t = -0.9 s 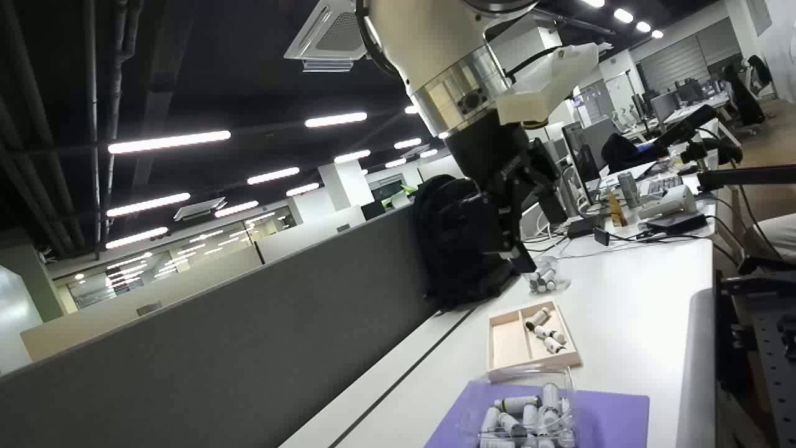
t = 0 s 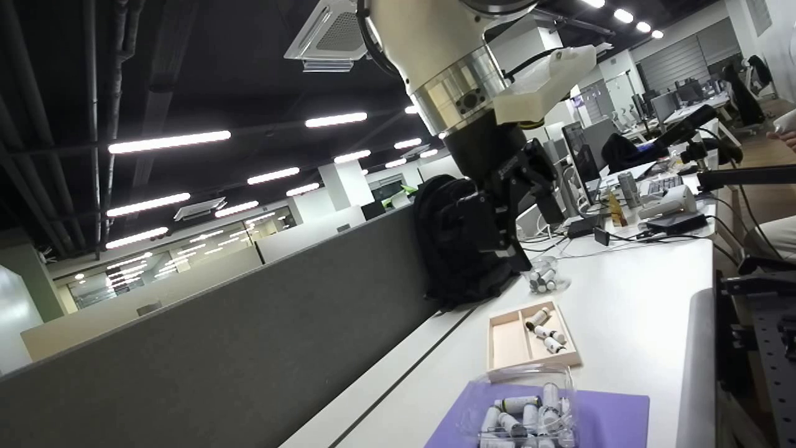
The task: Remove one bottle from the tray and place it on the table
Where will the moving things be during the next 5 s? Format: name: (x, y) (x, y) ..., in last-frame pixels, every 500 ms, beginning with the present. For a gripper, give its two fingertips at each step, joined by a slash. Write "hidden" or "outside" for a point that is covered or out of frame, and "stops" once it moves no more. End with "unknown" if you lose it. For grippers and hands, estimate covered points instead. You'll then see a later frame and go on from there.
black robot gripper: (525, 271)/(558, 223) (505, 259)/(534, 232) (513, 254)/(537, 239) (526, 249)/(553, 233) (520, 276)/(548, 256) (515, 288)/(543, 267) (520, 302)/(544, 280) (530, 323)/(552, 296) (533, 334)/(552, 312) (541, 335)/(550, 324) (540, 327)/(547, 319)

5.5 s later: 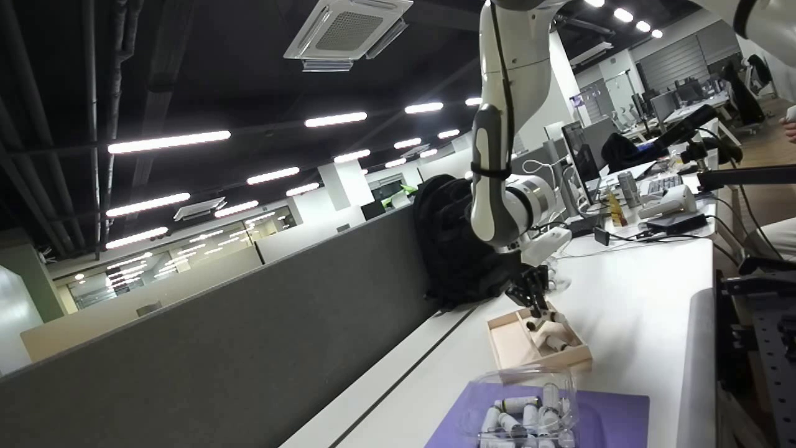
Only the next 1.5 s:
small white bottle: (549, 325) (576, 302) (591, 306) (586, 318)
black robot gripper: (537, 319)/(545, 310) (564, 301)/(573, 294) (579, 306)/(588, 299) (569, 317)/(590, 305)

